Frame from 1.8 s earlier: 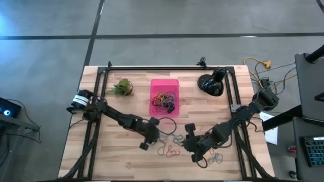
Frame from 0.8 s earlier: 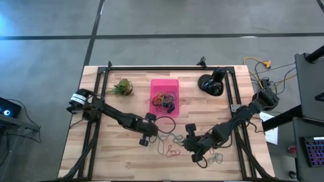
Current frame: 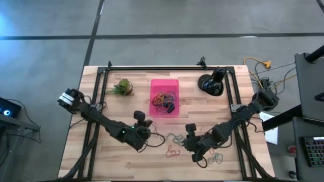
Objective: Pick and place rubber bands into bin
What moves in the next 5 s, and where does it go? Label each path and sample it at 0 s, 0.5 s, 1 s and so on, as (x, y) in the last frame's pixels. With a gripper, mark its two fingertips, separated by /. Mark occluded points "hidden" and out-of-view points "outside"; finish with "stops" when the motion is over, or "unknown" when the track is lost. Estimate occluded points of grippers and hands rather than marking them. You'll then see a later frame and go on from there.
grey-green rubber band: (153, 128) (155, 119) (156, 109) (158, 104) (160, 102) stops
robot's left gripper: (152, 122)/(152, 122) (155, 120)/(155, 120) (157, 105)/(157, 105) (160, 92)/(160, 92) (160, 91)/(160, 91) (160, 90)/(160, 93) (158, 103)/(158, 107) (153, 119)/(153, 122) (148, 132)/(147, 136) (144, 143)/(143, 147) (144, 143)/(143, 147)
robot's right gripper: (183, 144)/(182, 143) (183, 144)/(182, 143) (183, 144)/(182, 143) (183, 144)/(182, 143) (183, 144)/(183, 142) (183, 144)/(183, 142) (182, 145)/(181, 143) (183, 139)/(182, 137) (183, 138)/(183, 136) stops

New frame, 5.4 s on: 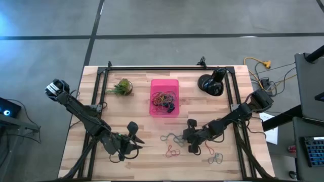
grey-green rubber band: (179, 142) (179, 142) (179, 141) (177, 140) (171, 134) (166, 114) (164, 103) (164, 101) stops
robot's left gripper: (144, 143)/(142, 147) (144, 143)/(142, 147) (144, 143)/(142, 147) (144, 143)/(143, 147) (144, 143)/(142, 147) (144, 143)/(143, 147) (144, 143)/(143, 147) (144, 143)/(143, 147) (144, 143)/(142, 146) (150, 140)/(149, 144) (158, 139)/(157, 142)
robot's right gripper: (183, 138)/(183, 136) (184, 136)/(184, 135) (182, 135)/(182, 135) (177, 134)/(177, 134) (171, 130)/(171, 130) (166, 110)/(166, 110) (163, 93)/(163, 93) (165, 92)/(165, 92) (164, 95)/(165, 91) (169, 115)/(168, 110) (184, 127)/(183, 124)

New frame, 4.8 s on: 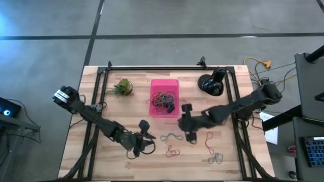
blue rubber band: (171, 137) (171, 137) (171, 137) (171, 137) (171, 137) (169, 134) (164, 125) (164, 108) (167, 101) stops
robot's left gripper: (156, 139)/(154, 142) (162, 136)/(161, 139) (169, 134)/(168, 137) (168, 135)/(168, 139) (167, 136)/(166, 137) (164, 128)/(164, 128) (163, 121)/(163, 121) (163, 103)/(163, 103) (163, 97)/(163, 97) (164, 95)/(164, 99) (165, 96)/(165, 101)
robot's right gripper: (178, 124)/(178, 121) (193, 127)/(193, 125) (198, 133)/(198, 131) stops

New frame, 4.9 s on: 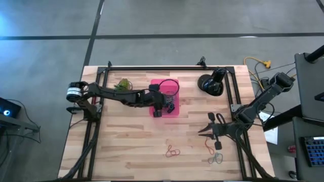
robot's left gripper: (165, 98)/(166, 102) (162, 104)/(163, 108) (159, 122)/(158, 126) (159, 123)/(158, 128) (158, 123)/(157, 128) (159, 123)/(158, 128) (157, 126)/(156, 131) stops
robot's right gripper: (199, 135)/(198, 133) (200, 135)/(200, 133) (205, 140)/(205, 139) (206, 138)/(207, 136) (210, 133)/(211, 132) (210, 134)/(210, 134) (200, 139)/(200, 139) (203, 141)/(203, 141) (203, 144)/(204, 140) (205, 145)/(206, 140) (204, 142)/(204, 142)

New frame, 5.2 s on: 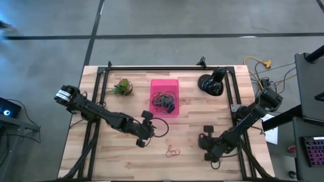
red rubber band: hidden hidden hidden (169, 107) (166, 104) (164, 100) stops
robot's left gripper: (156, 128)/(155, 133) (156, 128)/(155, 133) (156, 128)/(155, 133) (156, 128)/(155, 133) (156, 128)/(155, 133) (159, 133)/(157, 138) (165, 147)/(162, 151) (170, 148)/(167, 151) (170, 147)/(167, 151) (167, 150)/(164, 153) (170, 153)/(166, 155)
robot's right gripper: (200, 143)/(200, 143) (190, 140)/(190, 140) (179, 118)/(179, 118) (168, 99)/(168, 98) (166, 101)/(167, 99) (175, 115)/(175, 109) (193, 143)/(192, 138) (198, 152)/(197, 147) (196, 154)/(196, 149) (196, 155)/(196, 151) (196, 156)/(195, 152)

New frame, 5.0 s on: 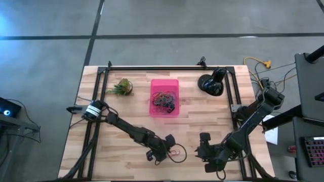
red rubber band: (172, 152) (172, 152) (172, 152) (172, 152) (172, 151) (172, 148) (169, 136) (168, 113) (167, 97) stops
robot's left gripper: (170, 153)/(166, 155) (168, 152)/(165, 154) (168, 154)/(164, 157) (169, 155)/(165, 157) (165, 154)/(165, 154) (167, 142)/(167, 142) (170, 130)/(170, 130) (170, 106)/(170, 106) (168, 88)/(168, 88) (163, 87)/(163, 90) (157, 101)/(156, 106)
robot's right gripper: (196, 156)/(195, 152) (196, 155)/(195, 152) (195, 155)/(195, 152) (195, 155)/(195, 152) (195, 155)/(195, 152) (196, 154)/(195, 152) (196, 154)/(196, 152) (196, 154)/(196, 152) (196, 155)/(196, 152) (196, 155)/(196, 152) (203, 159)/(203, 157)

